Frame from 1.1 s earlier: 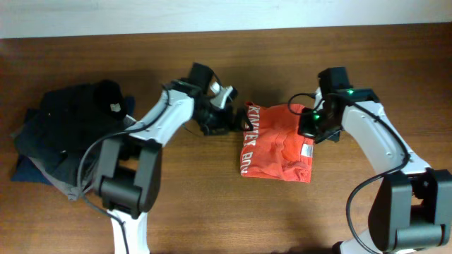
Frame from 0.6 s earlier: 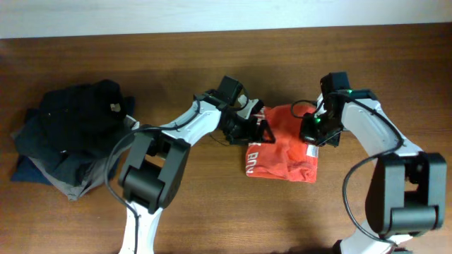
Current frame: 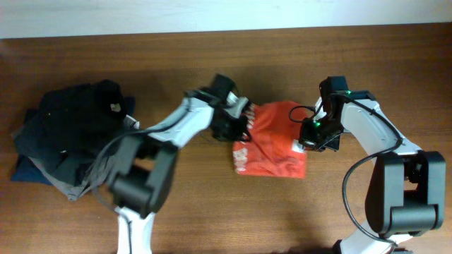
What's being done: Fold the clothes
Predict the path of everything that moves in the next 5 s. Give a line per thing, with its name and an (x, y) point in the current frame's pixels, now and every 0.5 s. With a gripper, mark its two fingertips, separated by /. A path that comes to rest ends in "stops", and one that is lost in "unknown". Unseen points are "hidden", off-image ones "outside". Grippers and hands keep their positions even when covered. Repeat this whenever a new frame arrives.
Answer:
red shirt with white lettering: (271, 140) (160, 102) (105, 111) (80, 115) stops
robot's left gripper: (243, 135)/(245, 135) (127, 98)/(131, 98) (32, 140)/(50, 129) (26, 145)/(59, 125) (81, 131)/(129, 137) (77, 145)/(127, 150) (80, 155)/(129, 159) (80, 156)/(129, 159) (80, 156)/(129, 160) (80, 156)/(129, 160) (77, 151)/(127, 155)
robot's right gripper: (303, 147)/(303, 147) (307, 136)/(307, 136) (307, 138)/(307, 138) (307, 136)/(308, 136) (315, 117)/(349, 113) (323, 129)/(363, 121) (328, 128)/(371, 118) (318, 166)/(357, 158) (301, 171)/(334, 161) stops

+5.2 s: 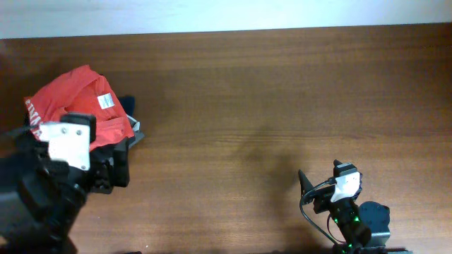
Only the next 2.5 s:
robot's left gripper: (72, 133)/(124, 137) (111, 163)/(153, 170) (129, 165)/(166, 174) stops

